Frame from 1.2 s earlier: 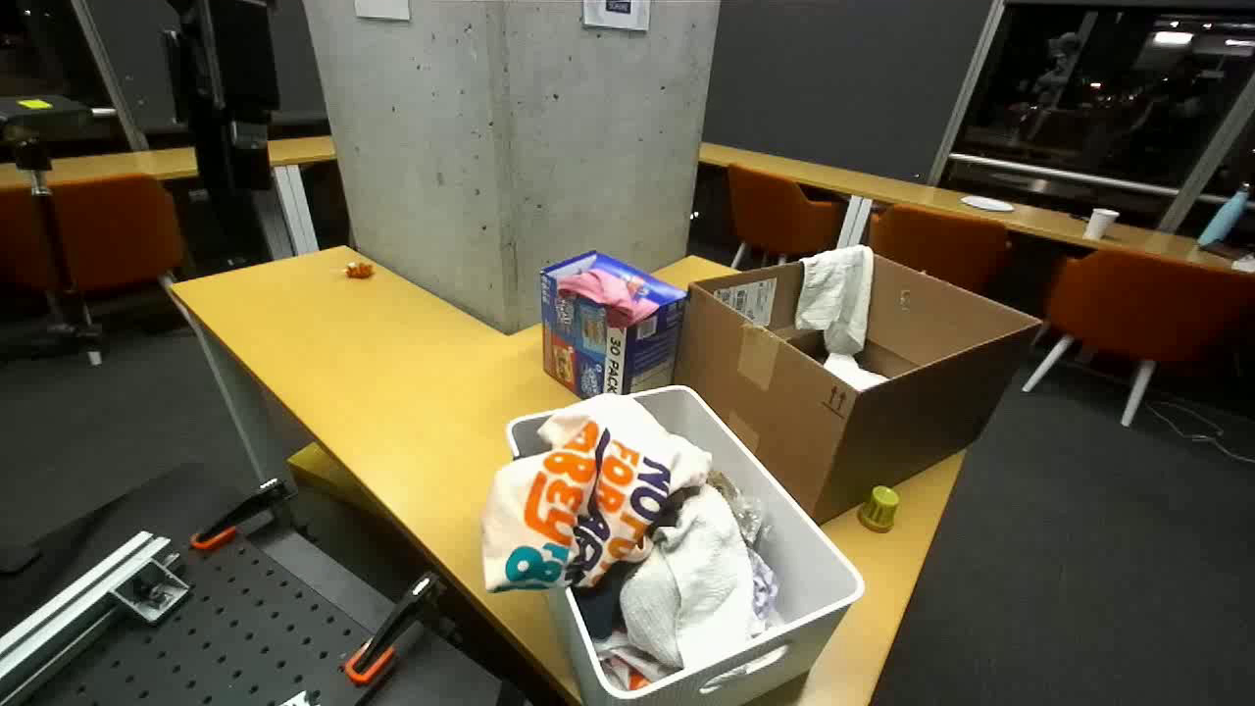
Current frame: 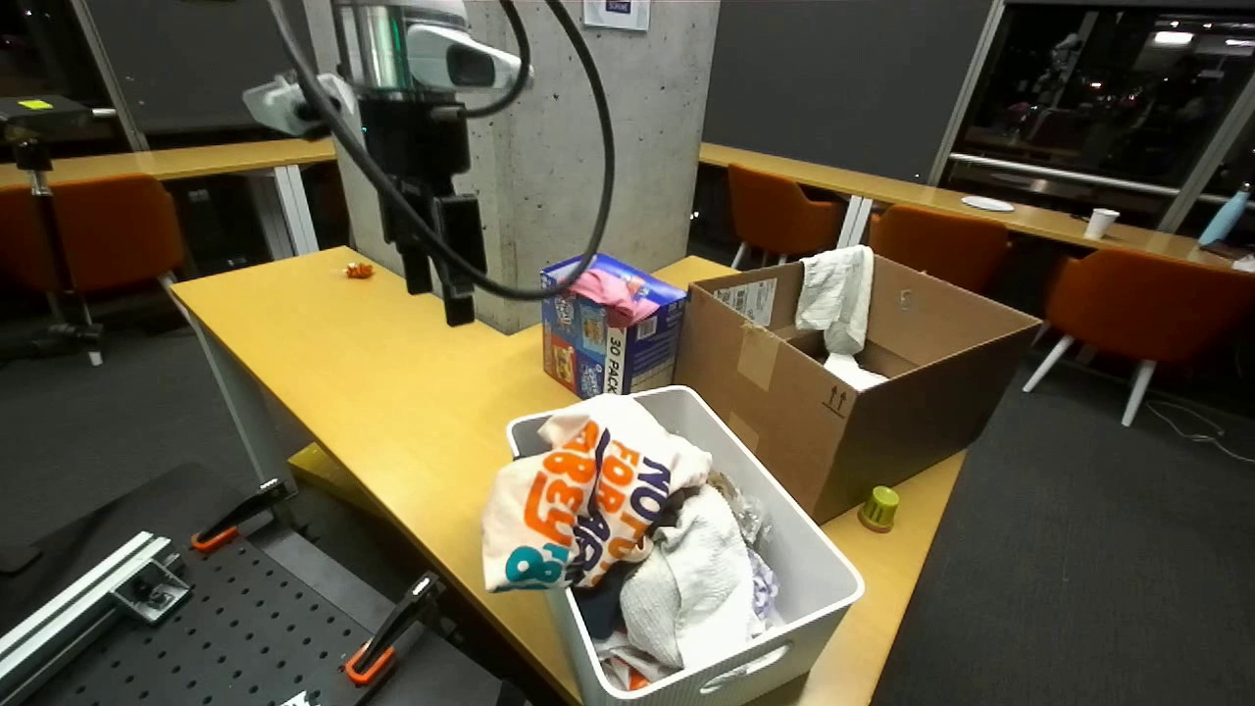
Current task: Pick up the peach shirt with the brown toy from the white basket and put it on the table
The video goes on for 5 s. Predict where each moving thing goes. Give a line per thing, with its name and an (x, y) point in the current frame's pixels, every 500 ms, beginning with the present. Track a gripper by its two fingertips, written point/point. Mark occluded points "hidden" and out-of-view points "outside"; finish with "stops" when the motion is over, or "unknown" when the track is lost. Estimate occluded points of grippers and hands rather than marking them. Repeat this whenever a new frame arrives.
peach shirt with colorful lettering: (588, 494) (588, 494) (589, 497) (599, 510) (613, 494) (623, 432) (550, 342) (455, 331) (419, 359) (421, 382) (446, 381)
gripper: (464, 324)/(426, 296) (554, 443)/(518, 398) (590, 543)/(553, 489) (597, 554)/(572, 517) (605, 520)/(601, 514) (634, 406)/(631, 403) (558, 275)/(554, 273) (444, 251)/(440, 250) (393, 319)/(389, 318) (401, 335)/(397, 334) (447, 327)/(444, 326)

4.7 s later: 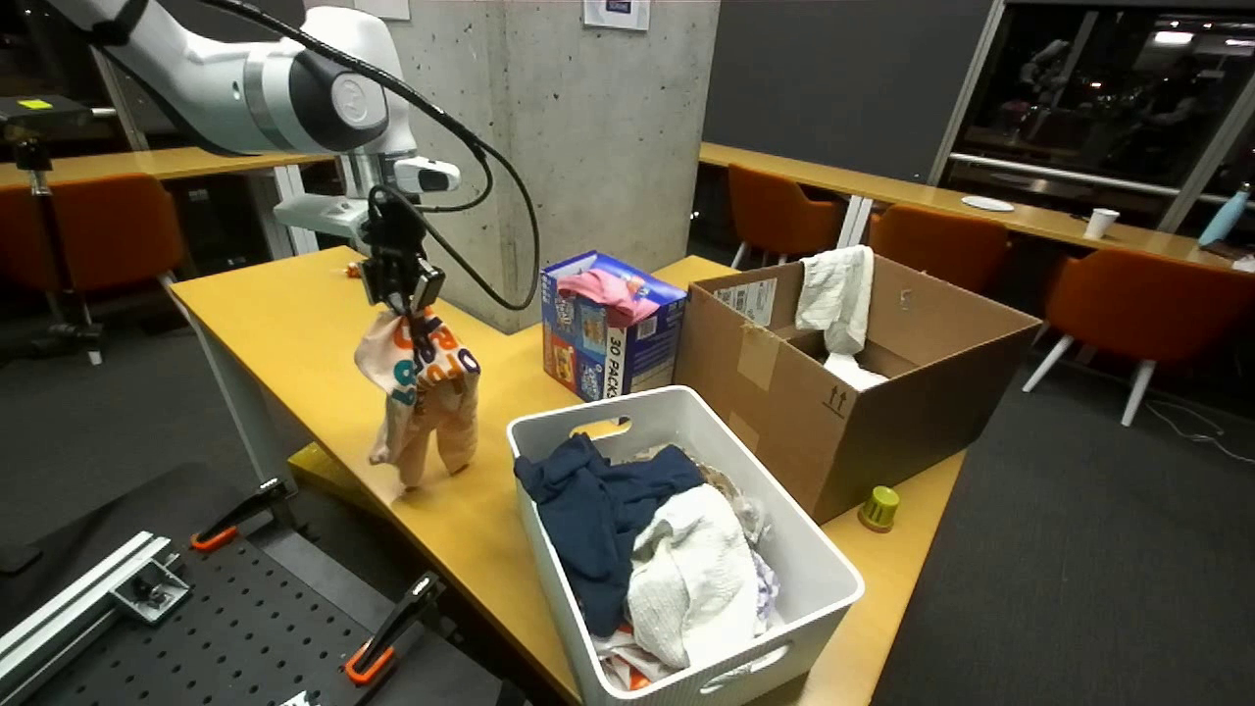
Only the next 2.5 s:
peach shirt with colorful lettering: (422, 392) (468, 372) (451, 366) (447, 402) stops
gripper: (419, 333)/(415, 332) (464, 321)/(461, 320) (436, 306)/(433, 305) (451, 292)/(427, 286) (513, 294)/(471, 283) (551, 306)/(508, 291)

